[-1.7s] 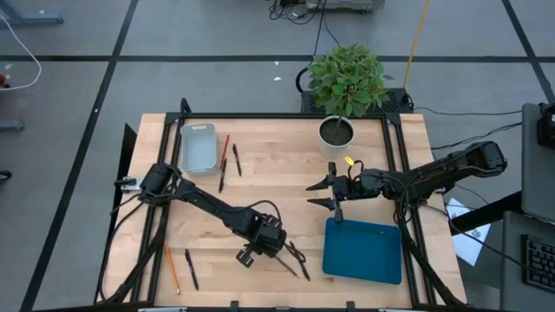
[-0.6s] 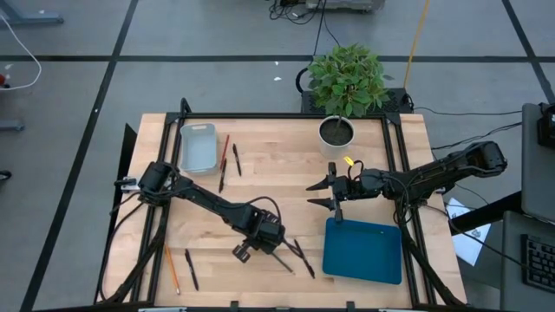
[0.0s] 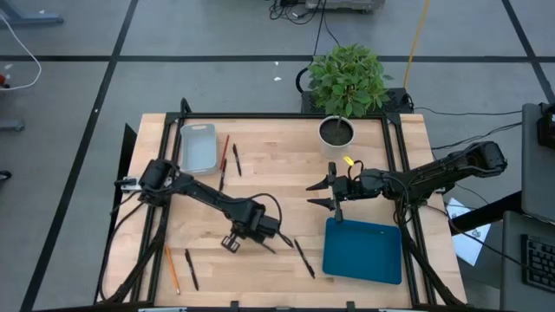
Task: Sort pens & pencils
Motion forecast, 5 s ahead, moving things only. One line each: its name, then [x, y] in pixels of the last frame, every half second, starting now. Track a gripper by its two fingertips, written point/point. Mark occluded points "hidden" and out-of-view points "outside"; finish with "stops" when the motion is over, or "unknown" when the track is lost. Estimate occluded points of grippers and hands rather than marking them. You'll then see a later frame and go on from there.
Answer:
dark green pencil: [258, 242] hidden hidden hidden [262, 231] [262, 229] [261, 229] [261, 228] [262, 227] hidden hidden
robot's left gripper: [243, 228]/[243, 229] [245, 220]/[244, 223] [259, 225]/[255, 231] [258, 225]/[255, 231] [258, 225]/[257, 227] [258, 223]/[258, 224] [258, 223]/[258, 223] [259, 223]/[259, 223] [260, 221]/[257, 226] [276, 228]/[271, 235] [287, 231]/[282, 238]

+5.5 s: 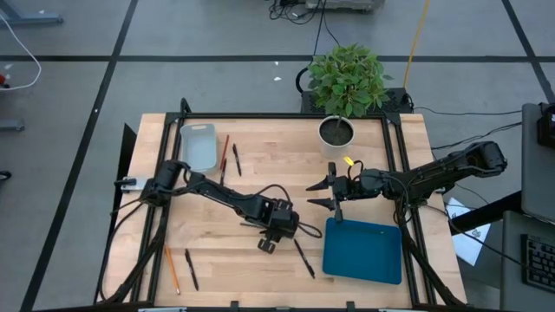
robot's left gripper: [284, 227]/[281, 235] [286, 226]/[285, 233] [284, 226]/[282, 233] [282, 229]/[282, 229] [280, 227]/[280, 227] [255, 217]/[255, 217] [230, 219]/[230, 219] [233, 214]/[233, 214] [229, 221]/[229, 221] [232, 219]/[232, 219] [238, 211]/[238, 211]

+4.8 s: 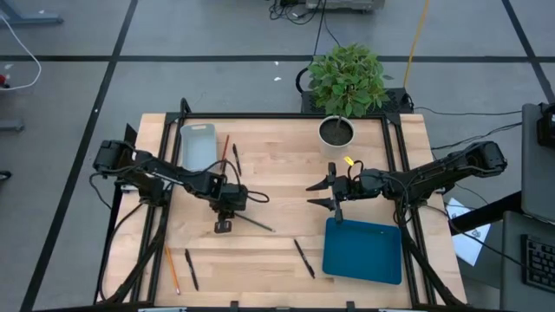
robot's left gripper: [234, 218]/[234, 218] [248, 191]/[248, 191] [242, 204]/[242, 204] [245, 204]/[245, 204] [244, 211]/[244, 211] [246, 211]/[246, 211] [249, 212]/[249, 213] [249, 212]/[249, 214] [249, 212]/[249, 214] [249, 212]/[249, 214] [247, 210]/[248, 222]
robot's right gripper: [307, 199]/[306, 190] [307, 199]/[306, 190] [307, 199]/[306, 190] [307, 199]/[306, 190] [297, 202]/[297, 201] [282, 212]/[282, 212] [277, 217]/[277, 217] stops

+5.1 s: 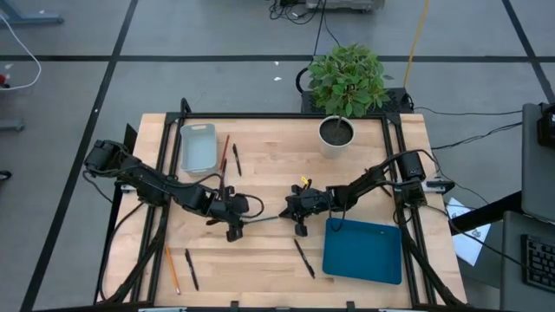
dark green pencil: [259, 220] [259, 220] [260, 222] [261, 224] [261, 224] [261, 224] [261, 224] [261, 222] [262, 219] [247, 183] [251, 180]
robot's left gripper: [245, 211]/[248, 224] [233, 215]/[239, 226] [237, 219]/[240, 227] [238, 220]/[240, 228] [245, 219]/[246, 227] [248, 227]/[250, 235] [247, 227]/[248, 235] [247, 229]/[248, 231] [245, 227]/[245, 228] [238, 190]/[238, 191] [250, 187]/[250, 188]
robot's right gripper: [279, 216]/[279, 216] [279, 216]/[279, 216] [279, 216]/[279, 216] [280, 214]/[280, 214] [281, 214]/[281, 214] [280, 214]/[280, 214] [280, 214]/[280, 214] [280, 214]/[280, 214] [279, 214]/[279, 211] [292, 209]/[291, 196] [304, 203]/[302, 192]

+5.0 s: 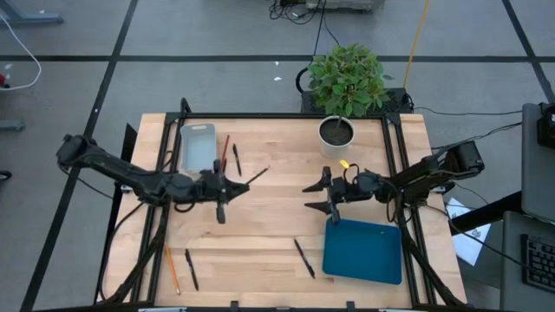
dark green pencil: [251, 180] [254, 172] [264, 176] [266, 179] [267, 179] [269, 179] [281, 177] [306, 184] [329, 205] [353, 226] [361, 232]
robot's left gripper: [250, 187]/[250, 188] [254, 174]/[254, 175] [267, 183]/[267, 184] [268, 187]/[268, 188] [268, 188]/[268, 189] [268, 187]/[268, 188] [266, 183]/[268, 197] [243, 173]/[246, 192] stops
robot's right gripper: [304, 203]/[302, 192] [293, 192]/[293, 179] [279, 193]/[280, 175] [274, 181]/[276, 164] [268, 183]/[270, 166] [268, 175]/[269, 174] [272, 174]/[272, 173] [316, 173]/[317, 173] [325, 204]/[325, 204] [345, 237]/[345, 236] [355, 247]/[355, 246]

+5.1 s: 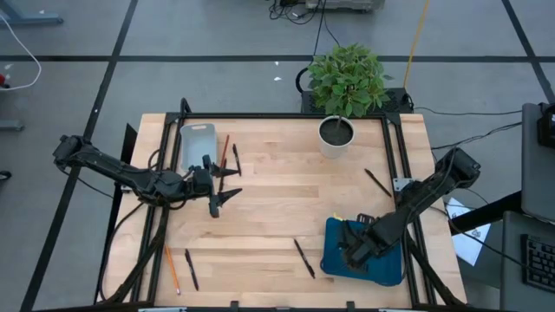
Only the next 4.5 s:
robot's left gripper: [239, 172]/[242, 190] [239, 172]/[242, 190] [239, 173]/[242, 190] [239, 172]/[243, 189] [240, 172]/[243, 190] [238, 169]/[243, 187] [238, 168]/[242, 186] [238, 168]/[242, 186] [238, 172]/[242, 189] [234, 218]/[232, 235]
robot's right gripper: [356, 248]/[356, 247] [357, 257]/[360, 245] [320, 224]/[321, 210] [307, 183]/[309, 169] [307, 170]/[309, 157] [306, 170]/[309, 157] [306, 176]/[308, 163] [307, 173]/[310, 159] [308, 172]/[310, 158] [307, 174]/[308, 162]

